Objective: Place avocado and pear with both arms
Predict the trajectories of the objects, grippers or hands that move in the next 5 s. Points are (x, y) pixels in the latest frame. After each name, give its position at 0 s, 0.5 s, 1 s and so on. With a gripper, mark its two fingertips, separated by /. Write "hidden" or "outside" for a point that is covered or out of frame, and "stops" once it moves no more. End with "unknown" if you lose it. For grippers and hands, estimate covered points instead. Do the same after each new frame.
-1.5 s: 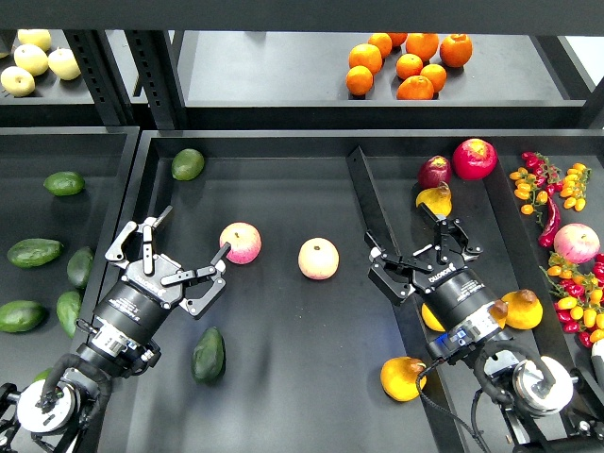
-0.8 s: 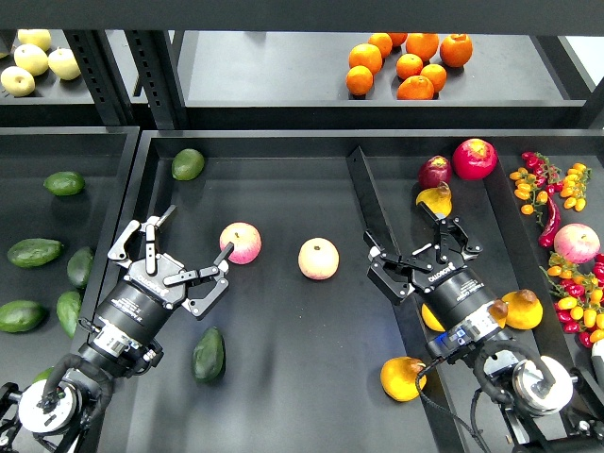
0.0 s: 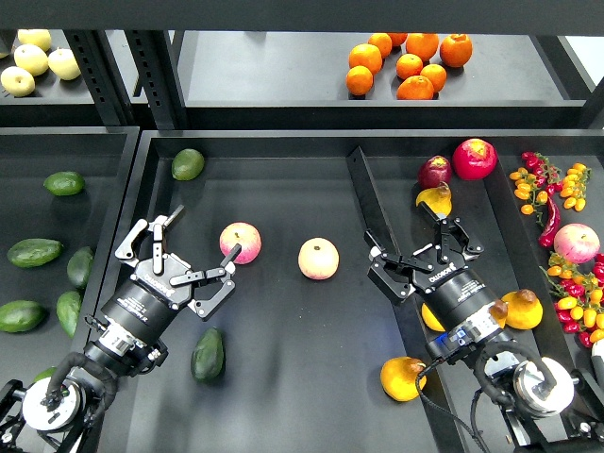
robot's left gripper: (197, 216)/(245, 253) (200, 216)/(248, 254) (220, 219)/(265, 262) (262, 231)/(272, 290) (238, 246)/(217, 297) (231, 287)/(186, 314) (219, 321)/(168, 330) (193, 311)/(142, 310) (196, 327)/(145, 324) (193, 331)/(143, 328) (201, 335)/(151, 333)
robot's right gripper: (420, 216)/(372, 238) (419, 212)/(372, 235) (421, 213)/(373, 236) (423, 209)/(375, 232) (428, 203)/(379, 225) (426, 193)/(377, 216) (426, 185)/(377, 208) (424, 177)/(375, 201) (435, 171)/(386, 192) stops

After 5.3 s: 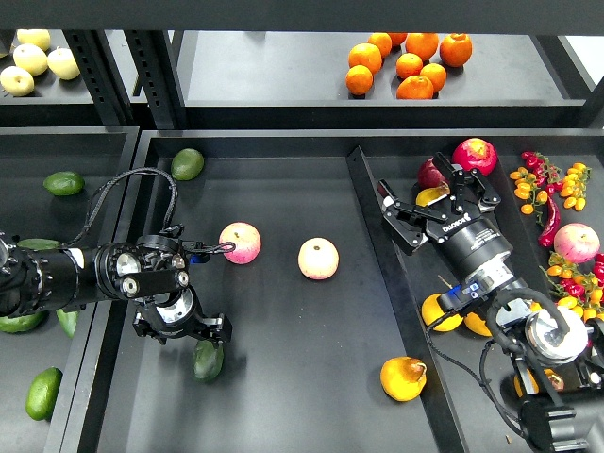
dark green avocado: (209, 355) (209, 355) (209, 355) (209, 348) (210, 319) (196, 261) (79, 241) (32, 258) (35, 301) (37, 324) (37, 323)
robot's left gripper: (208, 337)/(159, 334) (217, 342)/(169, 339) (216, 348)/(169, 345) (196, 348)/(186, 348) (204, 320)/(202, 321) (143, 226)/(140, 227) (25, 220)/(20, 223) (14, 278)/(9, 282) (25, 315)/(16, 323) (31, 317)/(13, 335) (32, 311)/(5, 336)
robot's right gripper: (436, 168)/(386, 189) (435, 170)/(386, 191) (435, 172)/(386, 193) (435, 172)/(385, 193) (435, 171)/(386, 192) (435, 172)/(385, 193) (435, 172)/(385, 193) (434, 174)/(385, 195) (432, 176)/(383, 197) stops

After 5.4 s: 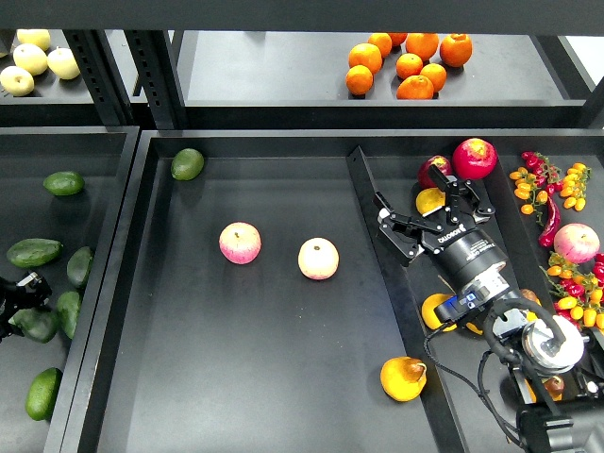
robot's left gripper: (32, 303)/outside (30, 248)/outside (21, 142)/(13, 194) (83, 101)/(107, 154) (150, 124)/(187, 165) (183, 178)/(224, 208) (166, 183)/(212, 213) (155, 187)/(205, 220) (156, 199)/(207, 233) stops
robot's right gripper: (430, 180)/(381, 201) (430, 182)/(381, 203) (431, 196)/(383, 217) (444, 204)/(396, 228) (460, 208)/(417, 245) (465, 199)/(438, 254) (414, 204)/(411, 265) (392, 276)/(418, 327) (408, 322)/(445, 363) (415, 329)/(454, 367) (411, 338)/(448, 375)

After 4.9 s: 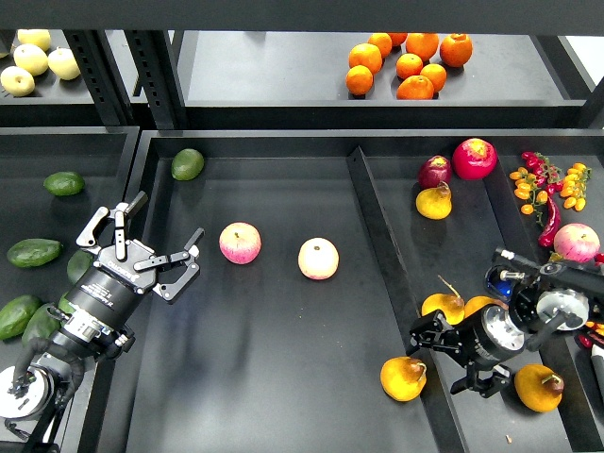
yellow pear: (403, 378) (403, 378) (403, 378) (388, 377) (377, 324) (434, 305) (476, 343) (477, 376) (474, 383) stops
robot's left gripper: (158, 202)/(208, 236) (157, 206)/(207, 241) (158, 206)/(208, 240) (158, 206)/(208, 240) (164, 208)/(213, 243) (168, 211)/(216, 247) (168, 211)/(216, 246) (167, 213)/(216, 248) stops
robot's right gripper: (414, 337)/(452, 375) (407, 343)/(440, 376) (407, 343)/(423, 362) (405, 353)/(410, 361) (390, 288)/(393, 298) (474, 284)/(477, 296) (499, 322)/(503, 333) (498, 355)/(505, 373) (491, 355)/(501, 379) (502, 337)/(524, 387) (557, 285)/(568, 337)

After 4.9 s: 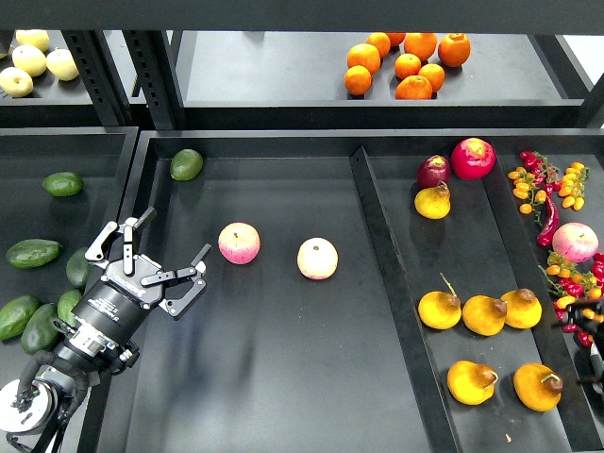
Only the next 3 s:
robot's left gripper: (167, 218)/(215, 253) (163, 217)/(212, 252) (164, 217)/(213, 252) (169, 217)/(217, 252) (177, 217)/(225, 254) (194, 220)/(241, 258) (182, 199)/(234, 234)
robot's right gripper: (570, 303)/(586, 356) (508, 181)/(490, 233) (449, 146)/(409, 189) (409, 160)/(363, 193) (423, 178)/(373, 209) (408, 205)/(359, 235) (384, 190)/(337, 222)

